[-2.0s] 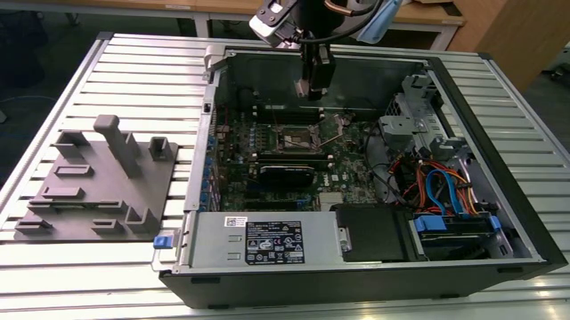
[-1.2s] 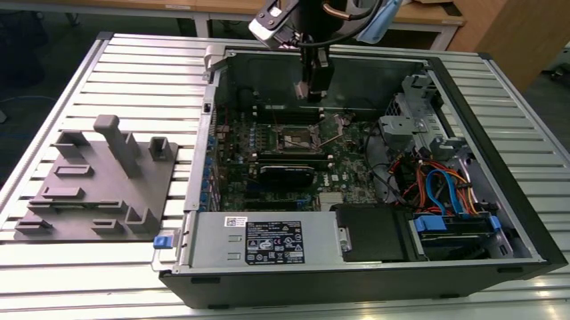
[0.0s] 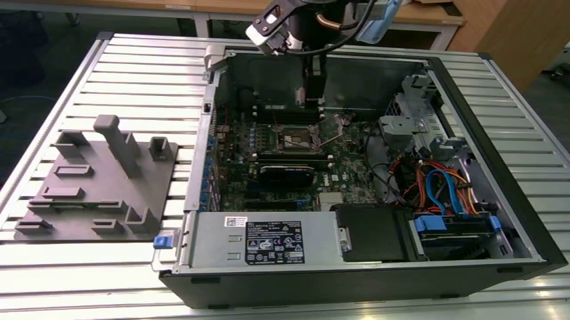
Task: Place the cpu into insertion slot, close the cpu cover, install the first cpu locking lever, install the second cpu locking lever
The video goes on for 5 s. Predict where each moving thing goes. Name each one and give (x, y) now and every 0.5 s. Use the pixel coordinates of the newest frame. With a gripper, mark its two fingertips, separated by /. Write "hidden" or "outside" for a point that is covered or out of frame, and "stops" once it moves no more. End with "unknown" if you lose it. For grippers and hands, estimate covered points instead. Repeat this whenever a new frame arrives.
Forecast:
silver CPU chip: (310, 96) (309, 99) (308, 101) (307, 103) stops
gripper: (309, 114)/(308, 97) (308, 117)/(307, 100) (307, 120)/(306, 103) stops

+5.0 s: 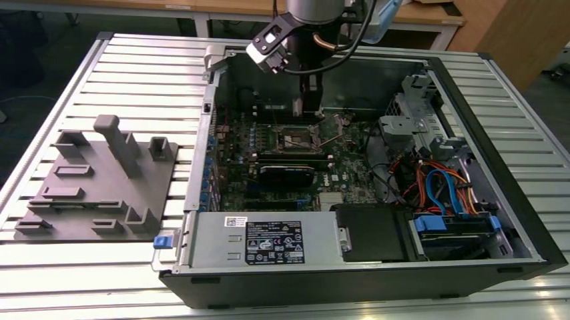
gripper: (307, 125)/(305, 108) (306, 126)/(305, 109) (307, 127)/(304, 110) (306, 128)/(303, 111) (306, 129)/(303, 112) (305, 132)/(302, 115) stops

